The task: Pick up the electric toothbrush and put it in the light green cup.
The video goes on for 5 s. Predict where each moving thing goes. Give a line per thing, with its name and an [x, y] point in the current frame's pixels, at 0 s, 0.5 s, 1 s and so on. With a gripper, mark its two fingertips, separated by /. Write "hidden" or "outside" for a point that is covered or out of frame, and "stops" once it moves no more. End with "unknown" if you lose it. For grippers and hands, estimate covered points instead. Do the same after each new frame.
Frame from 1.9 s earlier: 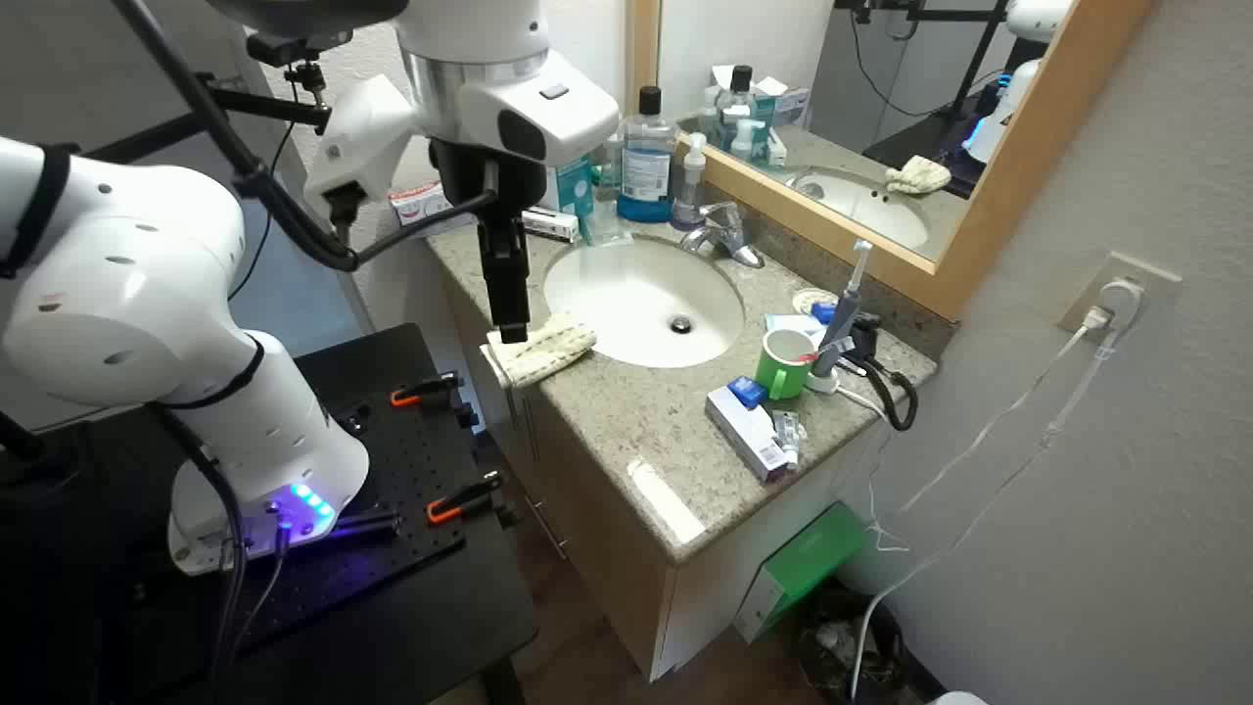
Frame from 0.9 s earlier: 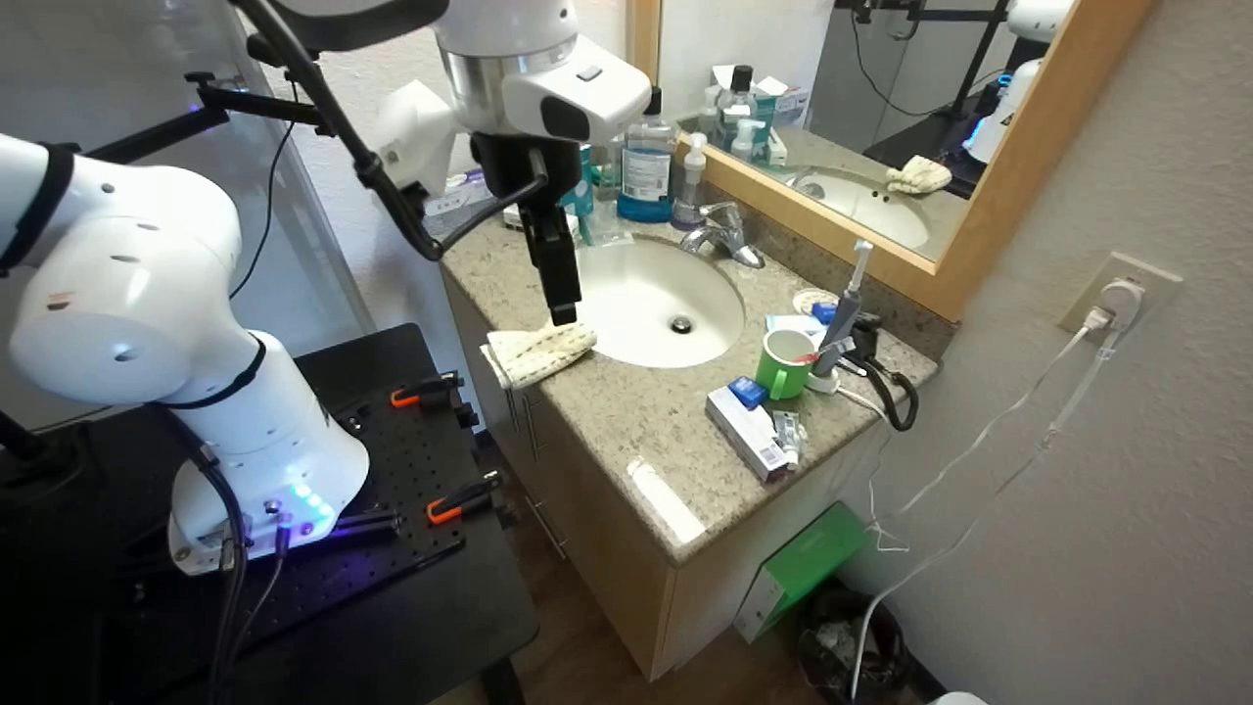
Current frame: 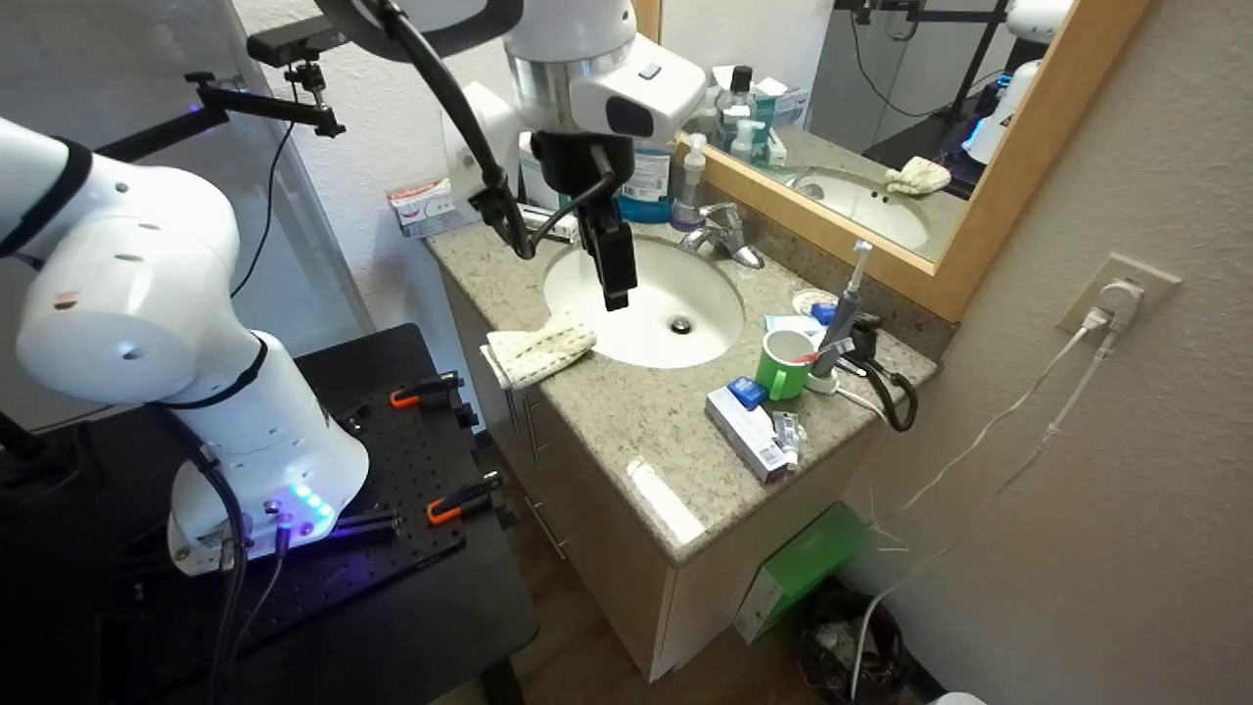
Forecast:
gripper: [620, 302]/[595, 247] [619, 304]/[595, 248] [638, 300]/[616, 244] [684, 299]/[665, 241] [736, 304]/[713, 252] [737, 305]/[716, 258] [755, 290]/[733, 244] [771, 296]/[749, 253] [799, 323]/[779, 279] [816, 339]/[796, 296] [833, 324]/[810, 282]

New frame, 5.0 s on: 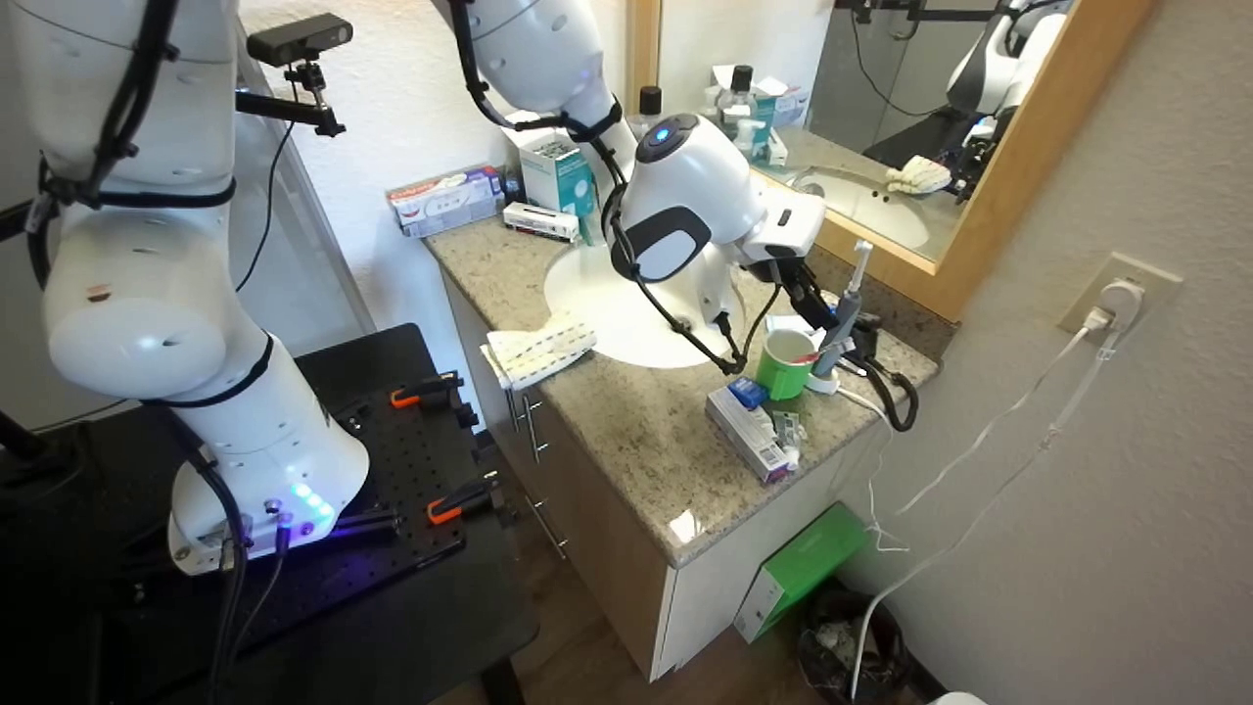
grey electric toothbrush: [840, 319] [840, 319] [843, 319] [846, 319] [853, 315] [860, 308] [863, 307] [857, 290] [839, 262] [811, 247] [795, 238]
gripper: [833, 324]/[810, 282] [849, 319]/[831, 289] [857, 316]/[849, 303] [860, 319]/[853, 305] [862, 301]/[854, 288] [878, 293]/[869, 280] [873, 306]/[865, 294] [871, 293]/[864, 279] [854, 251]/[846, 238] [821, 252]/[813, 237] [793, 223]/[785, 209]

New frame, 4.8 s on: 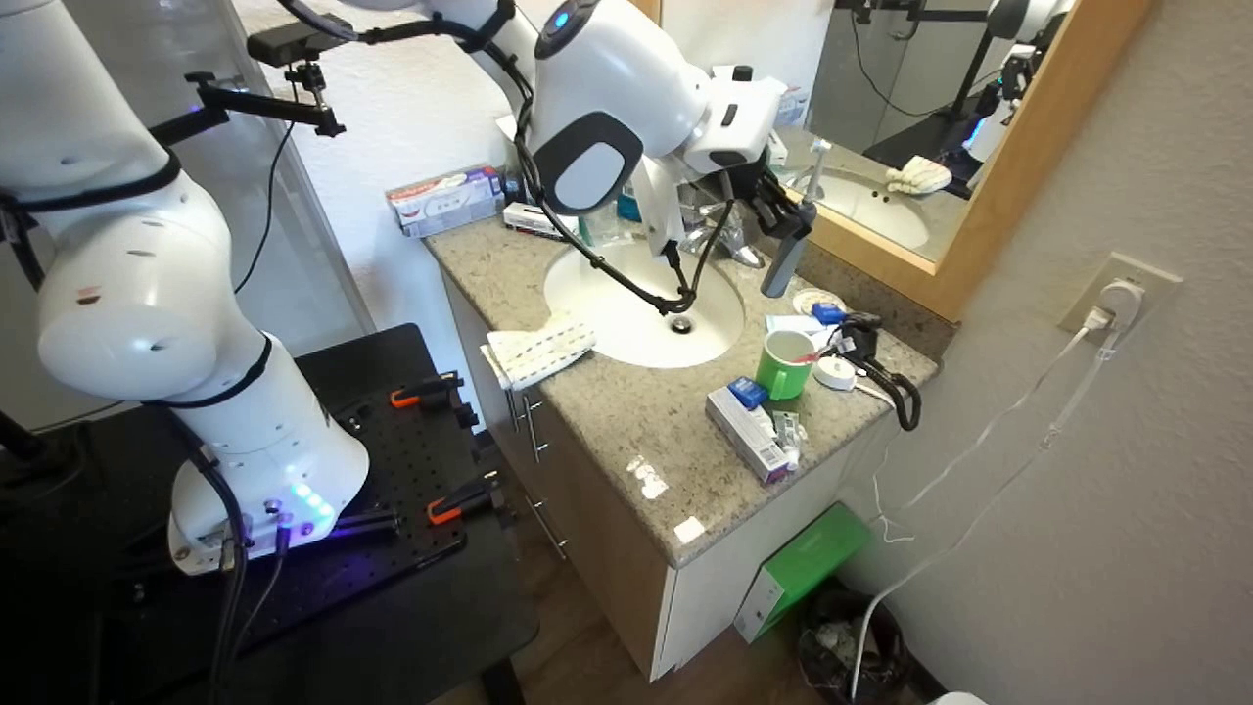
grey electric toothbrush: [795, 233] [795, 245] [795, 257] [795, 269] [802, 279] [808, 289] [812, 296] [812, 297] [811, 294] [829, 295] [833, 299]
gripper: [804, 231]/[796, 217] [796, 226]/[788, 211] [800, 246]/[792, 231] [805, 265]/[798, 250] [830, 267]/[823, 251] [854, 278]/[846, 262] [821, 297]/[814, 281] [821, 297]/[815, 282] [819, 292]/[813, 277] [844, 295]/[837, 279] [844, 300]/[837, 284]

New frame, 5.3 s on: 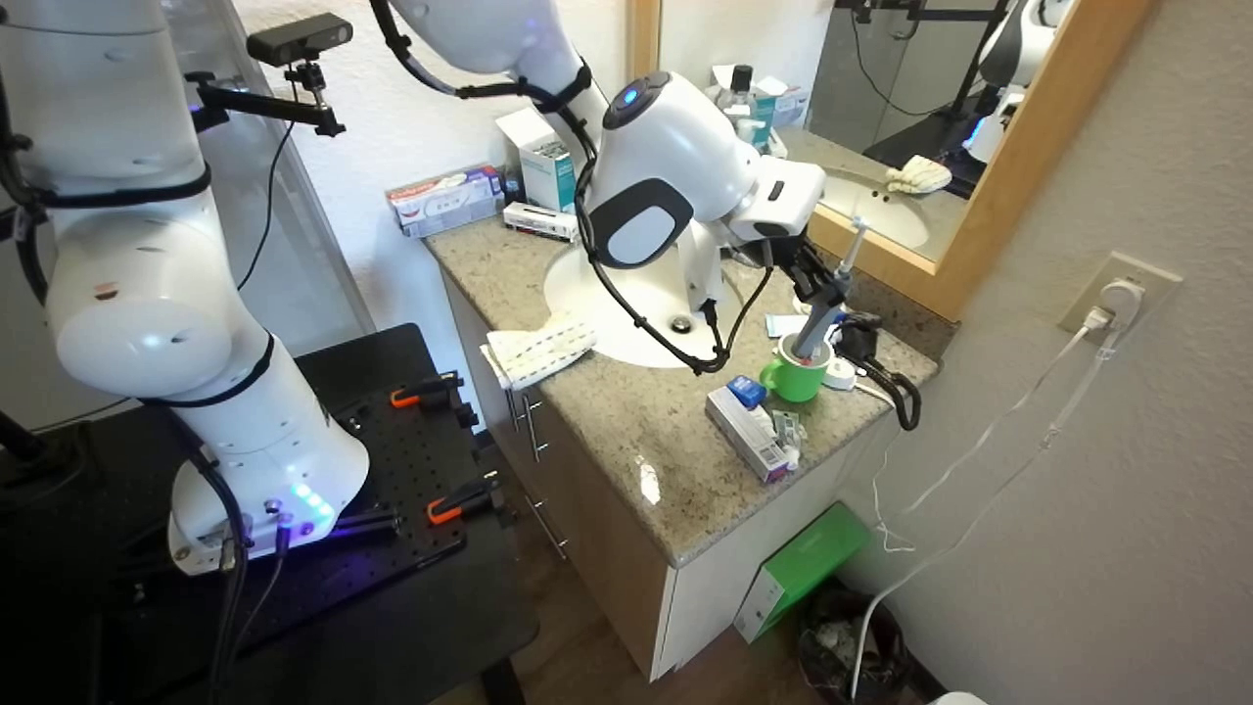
grey electric toothbrush: [830, 298] [824, 306] [820, 311] [818, 308] [815, 310] [813, 314] stops
gripper: [839, 300]/[831, 285] [830, 307]/[823, 293] [829, 311]/[822, 297] [825, 308]/[818, 295] [821, 313]/[814, 301] [820, 322]/[813, 310] [830, 328]/[815, 304] [835, 333]/[811, 291] [824, 310]/[798, 269] [801, 335]/[769, 297] [755, 372]/[717, 339]

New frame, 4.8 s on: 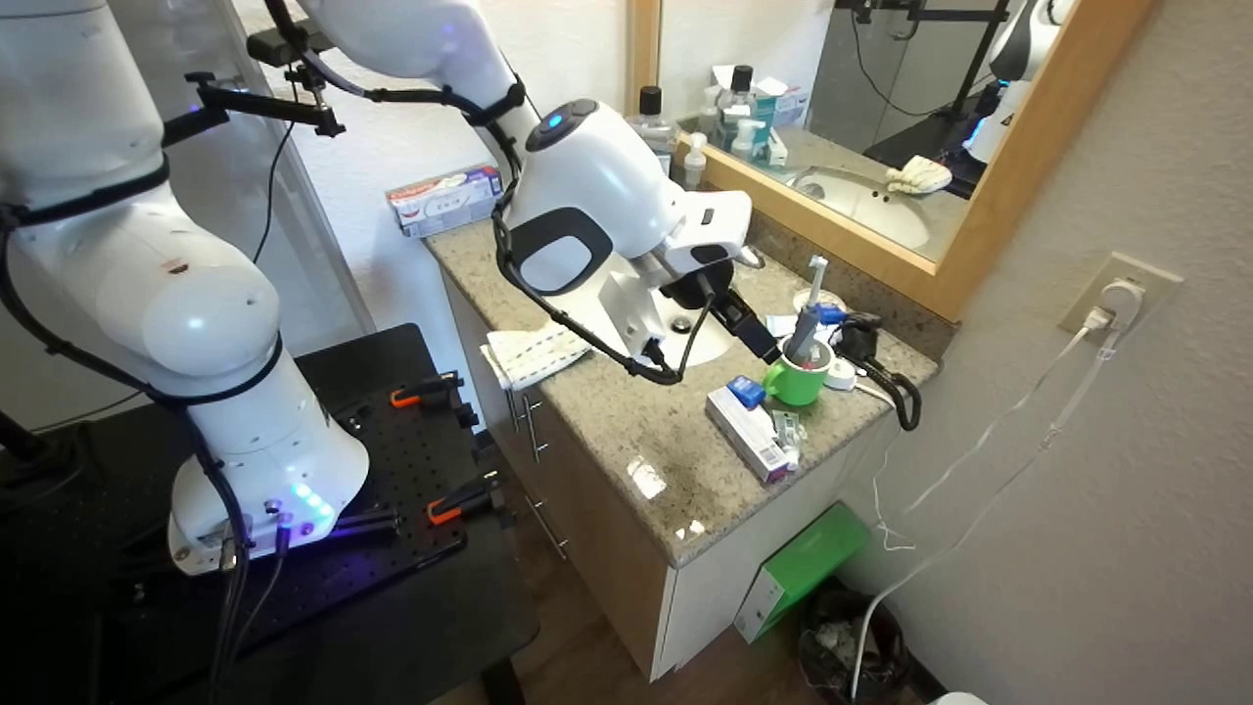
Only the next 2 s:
gripper: [774, 355]/[738, 321] [747, 382]/[709, 350] [736, 391]/[698, 358] [680, 411]/[643, 382] [673, 391]/[629, 372]

